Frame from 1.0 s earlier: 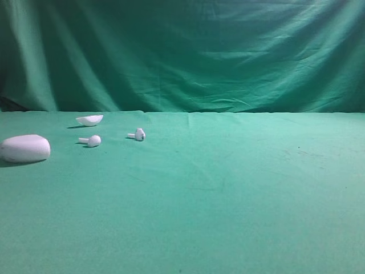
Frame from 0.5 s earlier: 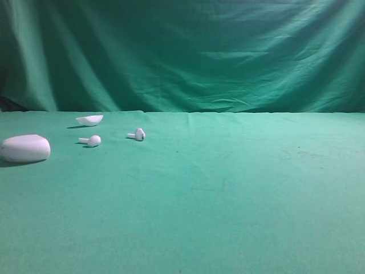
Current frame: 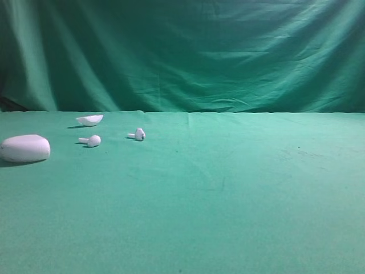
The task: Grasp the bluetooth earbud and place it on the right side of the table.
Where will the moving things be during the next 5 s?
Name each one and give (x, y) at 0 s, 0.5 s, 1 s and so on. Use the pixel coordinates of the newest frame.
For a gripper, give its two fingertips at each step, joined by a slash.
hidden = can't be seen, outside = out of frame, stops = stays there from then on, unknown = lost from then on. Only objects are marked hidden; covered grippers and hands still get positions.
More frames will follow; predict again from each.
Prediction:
white bluetooth earbud: (138, 135) (138, 135) (138, 135) (138, 135) (138, 135) (138, 135) (138, 135) (138, 134) (214, 90) (307, 34) (364, 123)
black robot gripper: outside outside outside (297, 4)/(305, 5) (174, 82)/(187, 83) (126, 125)/(156, 120) (129, 142)/(159, 135) (136, 138)/(150, 135) (212, 92)/(224, 90) (305, 35)/(320, 34) (364, 127)/(364, 125)

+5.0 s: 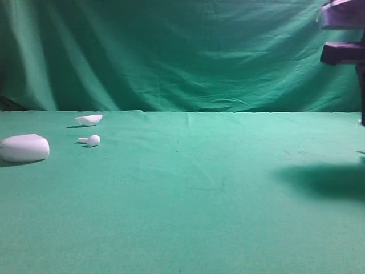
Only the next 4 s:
white bluetooth earbud: (364, 123) (361, 140) (360, 144) stops
black robot gripper: (364, 127)/(364, 125) (361, 147)/(364, 145) (357, 106)/(364, 103) (354, 49)/(364, 45) outside outside outside outside outside

